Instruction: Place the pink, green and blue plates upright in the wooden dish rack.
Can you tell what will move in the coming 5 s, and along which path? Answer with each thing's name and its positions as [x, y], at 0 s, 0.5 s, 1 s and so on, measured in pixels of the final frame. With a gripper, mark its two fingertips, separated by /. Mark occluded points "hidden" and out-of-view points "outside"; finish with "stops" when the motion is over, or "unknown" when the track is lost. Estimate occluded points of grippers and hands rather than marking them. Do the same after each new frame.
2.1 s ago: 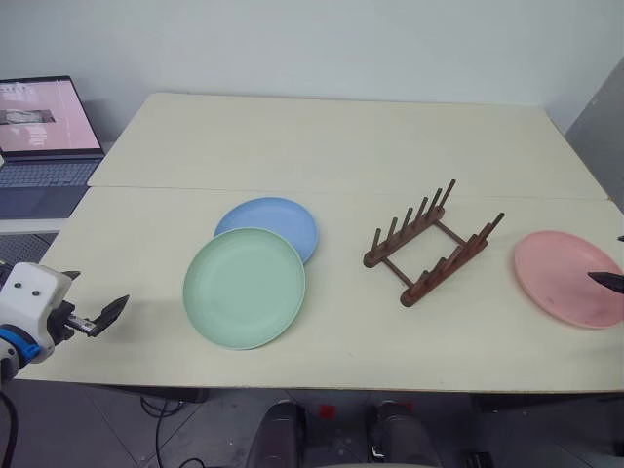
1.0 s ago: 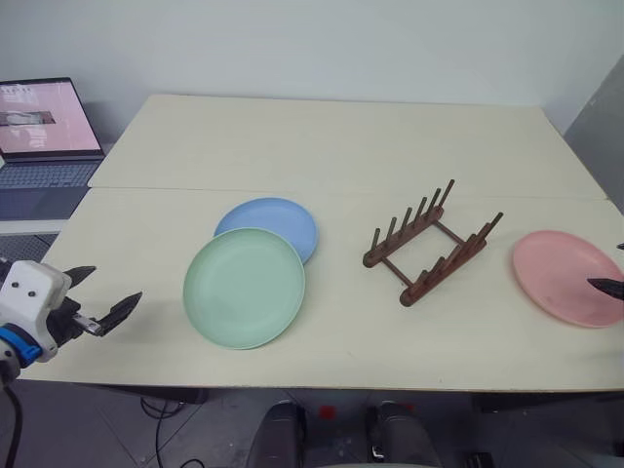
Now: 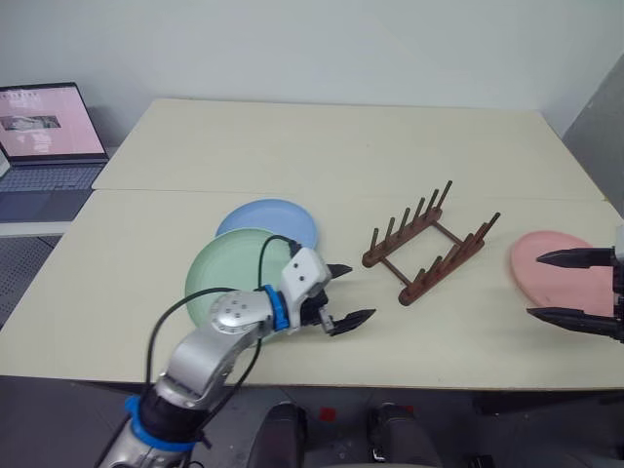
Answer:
green plate: [245, 289] [251, 286] [255, 284] [256, 285] [258, 292] [266, 293] stops
wooden dish rack: [429, 246] [430, 245] [431, 243] [434, 247] [455, 259] [462, 271] [458, 269] [458, 269] [458, 269] [456, 253] [454, 244]
left gripper: [353, 268]/[376, 310] [382, 276]/[401, 306] [396, 282]/[409, 298] [399, 283]/[407, 295] [404, 285]/[409, 300] [392, 284]/[396, 307] [359, 264]/[362, 305] [367, 283]/[367, 310] [398, 293]/[398, 313] [401, 275]/[402, 290] [379, 266]/[380, 288]
right gripper: [535, 259]/[527, 309] [524, 269]/[515, 321] [518, 275]/[510, 327] [518, 285]/[510, 337] [525, 301]/[515, 353] [527, 300]/[515, 351] [527, 295]/[513, 345] [521, 297]/[507, 332] [514, 300]/[500, 318] [499, 282]/[486, 294] [506, 274]/[493, 292]

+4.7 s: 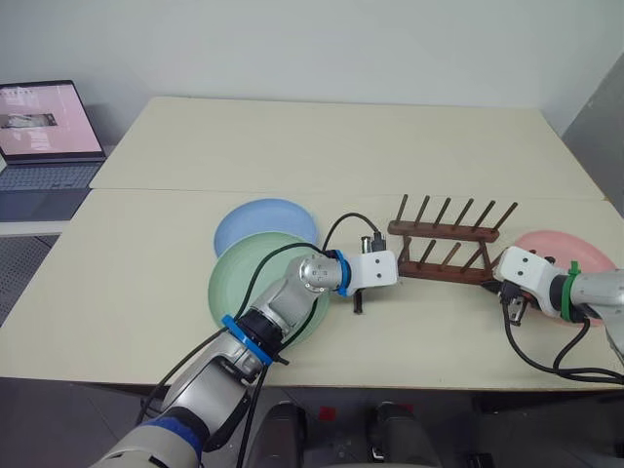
pink plate: [572, 279] [572, 279] [569, 278] [566, 276] [568, 258] [557, 180] [548, 163] [539, 186] [530, 210] [531, 218] [530, 218]
left gripper: [399, 263]/[400, 278] [367, 268]/[366, 296] [353, 265]/[351, 313] [367, 255]/[364, 323] [376, 250]/[373, 317] [367, 232]/[369, 295] [367, 222]/[370, 286] [373, 219]/[376, 284] [378, 216]/[382, 282] [330, 236]/[342, 286] [247, 271]/[275, 293]
right gripper: [493, 273]/[480, 284] [515, 274]/[501, 298] [537, 277]/[516, 303] [545, 280]/[519, 294] [535, 267]/[524, 271] [546, 186]/[539, 187] [551, 158]/[545, 159] [552, 166]/[546, 168] [553, 175]/[546, 177] [524, 177]/[516, 193] [465, 188]/[461, 227]

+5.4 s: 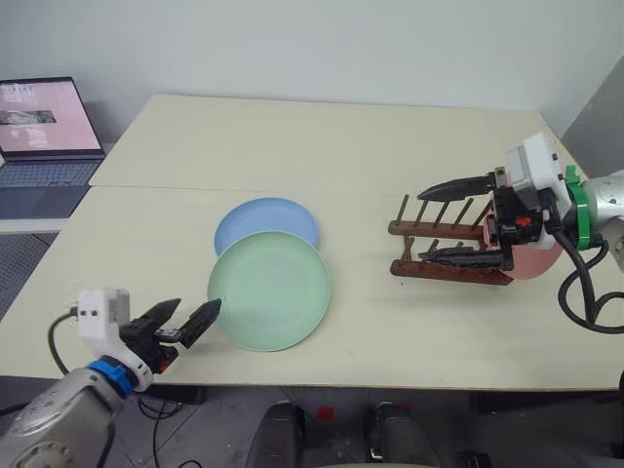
green plate: [269, 292] [282, 259] [298, 218] [316, 181] [318, 158] [342, 145] [412, 118] [464, 129] [484, 176] [489, 191] [477, 206]
left gripper: [181, 298]/[221, 299] [210, 269]/[237, 265] [237, 225]/[251, 219] [263, 186]/[271, 181] [270, 168]/[276, 163] [280, 172]/[287, 178] [314, 184]/[323, 219] [344, 193]/[353, 248] [362, 199]/[368, 256] [367, 202]/[373, 258] [333, 196]/[347, 247]
right gripper: [417, 197]/[417, 254] [400, 201]/[402, 262] [385, 198]/[386, 261] [352, 198]/[356, 255] [333, 197]/[338, 230] [357, 192]/[358, 200] [418, 162]/[413, 166] [466, 163]/[459, 166] [491, 196]/[483, 198] [497, 204]/[489, 205] [494, 189]/[479, 208]

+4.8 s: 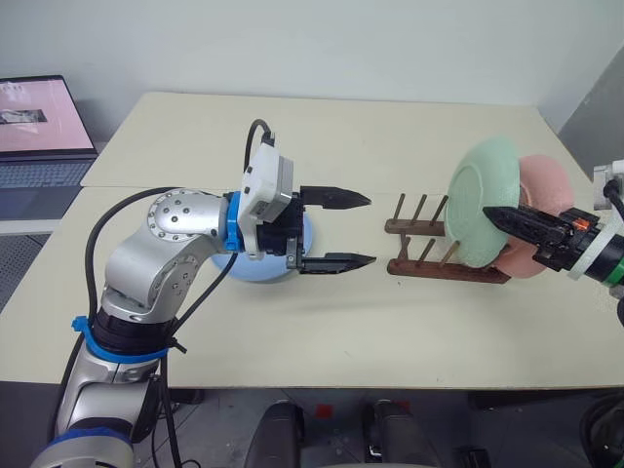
green plate: [483, 203] [468, 210] stops
blue plate: [260, 239] [260, 239] [260, 239] [264, 232] [281, 200] [298, 168] [302, 164] [328, 106] [389, 114] [418, 173] [415, 204]
left gripper: [371, 202]/[376, 258] [276, 188]/[303, 231] [241, 230]/[258, 242] [230, 247]/[237, 242] [240, 216]/[246, 211] [250, 186]/[255, 180] [253, 181]/[257, 176] [259, 179]/[282, 201] [288, 185]/[310, 229] [311, 192]/[326, 242] [320, 195]/[333, 246]
right gripper: [490, 208]/[483, 209] [499, 161]/[474, 208] [424, 186]/[418, 239] [372, 202]/[379, 256] [346, 195]/[352, 242] [319, 189]/[325, 229] [312, 206]/[316, 219] [337, 154]/[327, 162] [390, 139]/[381, 142] [418, 175]/[410, 175] [414, 178]/[406, 180]

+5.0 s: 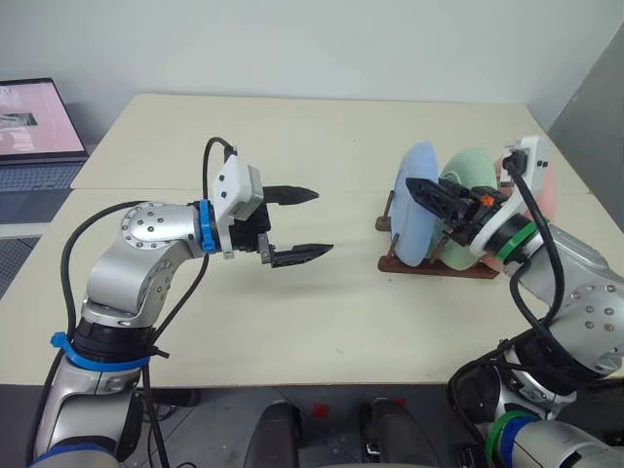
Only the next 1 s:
left gripper: [320, 195]/[333, 246] [303, 201]/[317, 250] [259, 215]/[276, 263]
right gripper: [414, 178]/[406, 180] [471, 145]/[432, 168] [536, 175]/[510, 225]

